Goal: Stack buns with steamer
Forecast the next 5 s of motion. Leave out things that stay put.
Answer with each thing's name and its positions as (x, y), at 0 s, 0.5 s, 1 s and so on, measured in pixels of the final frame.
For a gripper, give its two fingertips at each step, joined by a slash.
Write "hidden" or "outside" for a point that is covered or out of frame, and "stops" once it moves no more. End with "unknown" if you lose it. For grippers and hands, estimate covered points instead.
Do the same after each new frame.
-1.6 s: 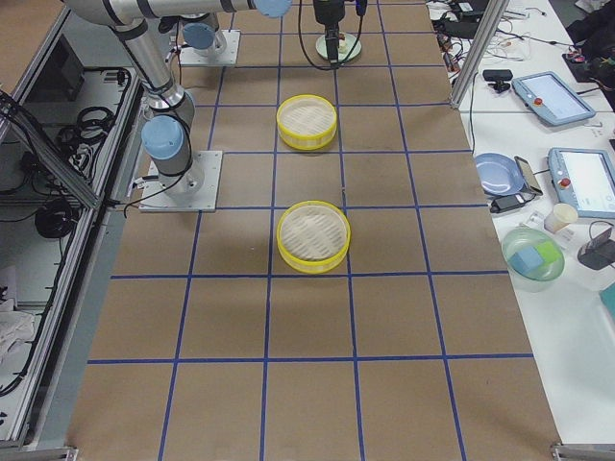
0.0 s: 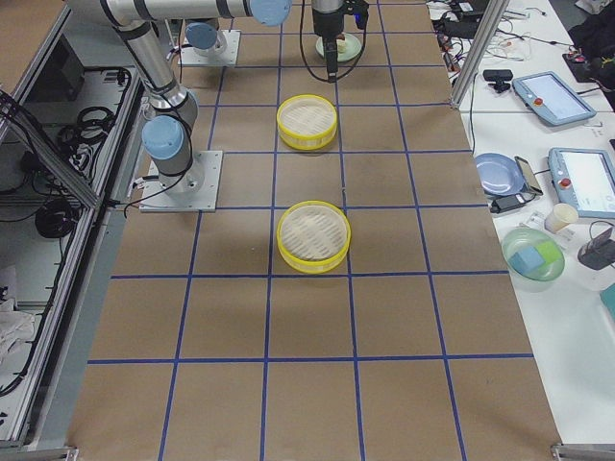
yellow steamer tray: (313, 236) (313, 236) (313, 236) (313, 236) (313, 236) (312, 232) (310, 229) (312, 209) (315, 176) (313, 154) (311, 134)
white bun: (338, 46) (338, 46) (338, 46) (338, 46) (338, 46) (339, 52) (339, 58) (331, 75) (320, 92) hidden hidden
robot's left gripper: outside/(334, 8) (347, 14)/(340, 25) (349, 28)/(341, 38) (346, 38)/(339, 46) (341, 43)/(338, 46) (346, 42)/(346, 43) (348, 46)/(348, 47) (337, 71)/(337, 72) (319, 95)/(319, 95) (313, 97)/(313, 98) (313, 92)/(315, 99)
robot's right gripper: (330, 64)/(333, 83) (320, 111)/(323, 134) (311, 197)/(315, 225) (313, 232)/(319, 260) (316, 249)/(319, 269) (317, 257)/(319, 269) (317, 261)/(317, 264) (317, 238)/(317, 241) (315, 193)/(315, 196) (309, 171)/(309, 173) (308, 159)/(308, 161)

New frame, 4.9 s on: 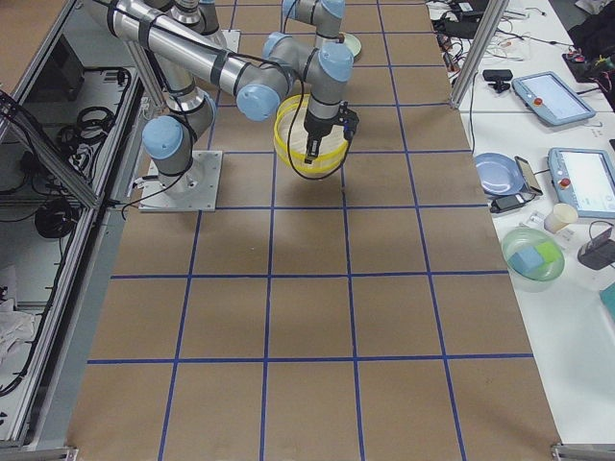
yellow steamer tray: (311, 135) (311, 123) (311, 111) (310, 108) stops
brown bun: hidden hidden hidden hidden hidden (337, 38) (338, 38) (340, 36) (340, 35) (329, 50) (318, 66)
robot's left gripper: (313, 94)/(314, 100) (316, 83)/(320, 92) (337, 48)/(340, 58) (345, 13)/(345, 25) (341, 13)/(340, 24) (340, 24)/(339, 35) (338, 31)/(337, 41) (336, 38)/(336, 41) (341, 31)/(341, 33) (344, 34)/(345, 35) (328, 61)/(328, 62)
robot's right gripper: (308, 160)/(308, 162) (308, 148)/(308, 150) (308, 130)/(307, 132) (307, 124)/(307, 125) (306, 124)/(306, 126) (305, 124)/(305, 126) (305, 125)/(305, 126) (305, 126)/(305, 127) (318, 105)/(316, 119) (340, 55)/(339, 72) (337, 44)/(336, 62)

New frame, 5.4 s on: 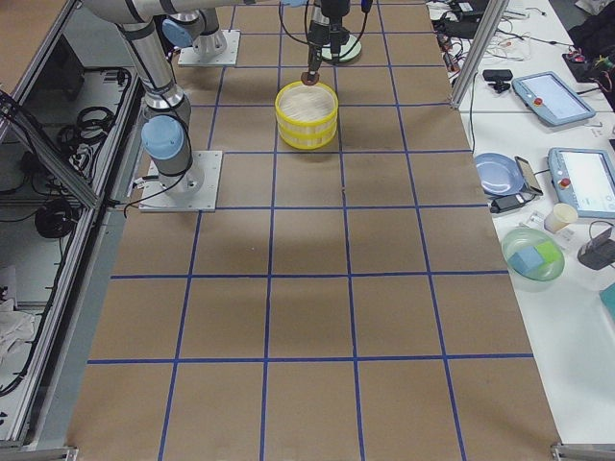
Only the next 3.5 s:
brown bun: (309, 78) (306, 87) (302, 96) stops
robot's left gripper: (311, 77)/(311, 77) (304, 78)/(306, 84) (309, 68)/(312, 78) (333, 31)/(337, 43) outside outside stops

